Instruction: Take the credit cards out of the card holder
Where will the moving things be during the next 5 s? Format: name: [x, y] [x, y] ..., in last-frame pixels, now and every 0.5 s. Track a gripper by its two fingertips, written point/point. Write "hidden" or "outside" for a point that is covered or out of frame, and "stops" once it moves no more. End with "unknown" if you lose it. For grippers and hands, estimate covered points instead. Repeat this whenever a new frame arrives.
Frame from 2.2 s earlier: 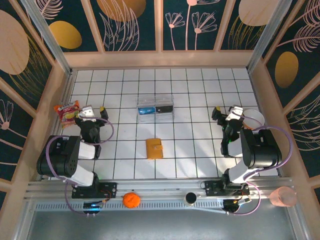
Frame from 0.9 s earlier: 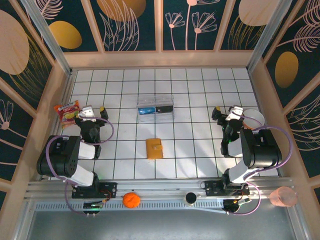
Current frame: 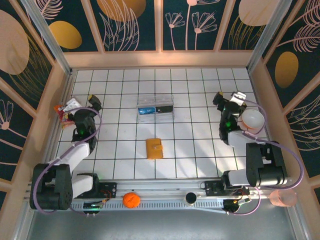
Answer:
orange card holder: [154, 149] [154, 149] [154, 149] [154, 149] [154, 149] [156, 149] [158, 149] [161, 144] [160, 131] [154, 122] [151, 121]
robot's left gripper: [75, 107]/[89, 95] [85, 115]/[92, 103] [101, 108]/[109, 100] [124, 120]/[131, 115] [139, 140]/[143, 138] [148, 146]/[152, 144] [152, 148]/[155, 146] [148, 142]/[154, 141] [140, 129]/[149, 129] [145, 124]/[149, 124] [148, 124]/[149, 124]
robot's right gripper: [222, 92]/[239, 99] [215, 93]/[229, 101] [208, 94]/[220, 100] [165, 124]/[174, 122] [158, 140]/[163, 140] [157, 141]/[161, 141] [158, 139]/[160, 139] [160, 137]/[160, 137] [162, 118]/[162, 118] [155, 110]/[155, 110] [153, 109]/[153, 109]

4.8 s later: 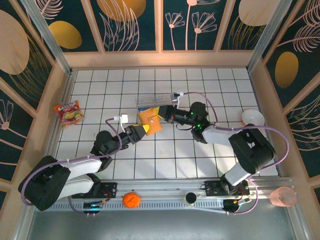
orange card holder: [150, 121] [151, 120] [154, 119] [154, 121] [152, 121] [152, 122] [153, 125] [154, 133] [154, 131] [154, 132] [154, 136]
robot's left gripper: [147, 123]/[148, 124] [150, 122]/[150, 122] [153, 121]/[153, 121] [151, 123]/[152, 122] [150, 123]/[150, 123] [149, 123]/[150, 123] [152, 128]/[152, 128] [153, 135]/[153, 134] [152, 133]/[152, 133] [152, 133]/[152, 133] [152, 140]/[154, 139]
robot's right gripper: [153, 110]/[153, 110] [153, 105]/[156, 106] [151, 113]/[159, 112] [150, 116]/[158, 113] [152, 117]/[156, 115] [156, 118]/[156, 118] [170, 126]/[170, 126] [160, 132]/[167, 129] [160, 132]/[165, 131] [162, 129]/[163, 129] [164, 138]/[164, 138]

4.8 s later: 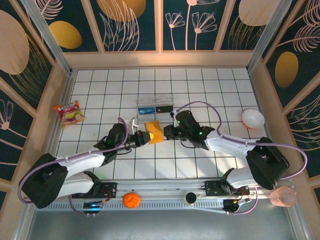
orange card holder: [154, 133] [154, 140] [151, 142] [151, 142] [155, 145] stops
robot's left gripper: [152, 134]/[152, 134] [149, 147]/[154, 145] [144, 140]/[151, 138] [139, 140]/[145, 138] [141, 140]/[145, 139] [152, 137]/[154, 136] [161, 136]/[163, 135] [157, 134]/[161, 134] [142, 142]/[149, 140] [137, 143]/[145, 141] [140, 143]/[145, 141]
robot's right gripper: [163, 130]/[163, 130] [167, 145]/[167, 145] [152, 136]/[152, 136] [159, 139]/[159, 139] [173, 143]/[173, 143] [173, 140]/[178, 140] [171, 133]/[171, 133] [161, 146]/[161, 146] [167, 148]/[167, 148] stops

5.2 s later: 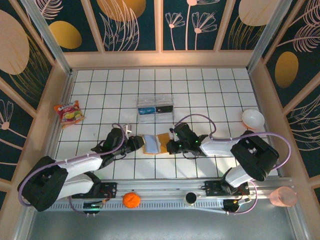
robot's right gripper: [167, 147]/[167, 147] [164, 147]/[167, 146] [150, 141]/[158, 138] [147, 142]/[156, 139] [149, 141]/[159, 138] [153, 141]/[163, 138] [162, 142]/[173, 141] [168, 136]/[178, 135] [162, 141]/[169, 140] [161, 143]/[167, 142] [155, 142]/[161, 140]

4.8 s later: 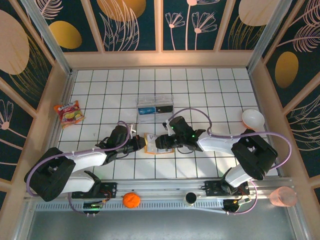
robot's right gripper: [155, 143]/[161, 142] [159, 142]/[166, 141] [162, 143]/[169, 141] [162, 143]/[169, 142] [158, 144]/[165, 143] [147, 142]/[153, 139] [149, 141]/[156, 139] [163, 144]/[170, 143] [163, 145]/[170, 144] [156, 146]/[163, 144] [152, 144]/[159, 141]

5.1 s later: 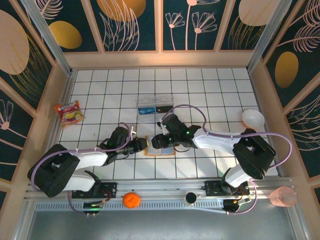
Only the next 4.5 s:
white credit card: [153, 145] [154, 145] [154, 145] [154, 145] [155, 145] [158, 145] [163, 145] [165, 144] [165, 144] [168, 141]
robot's right gripper: [153, 143]/[159, 141] [156, 141]/[159, 140] [156, 143]/[158, 142] [157, 144]/[161, 143] [157, 144]/[160, 144] [159, 144]/[159, 144] [166, 144]/[166, 144] [169, 142]/[169, 142] [166, 142]/[166, 142] [164, 142]/[165, 142]

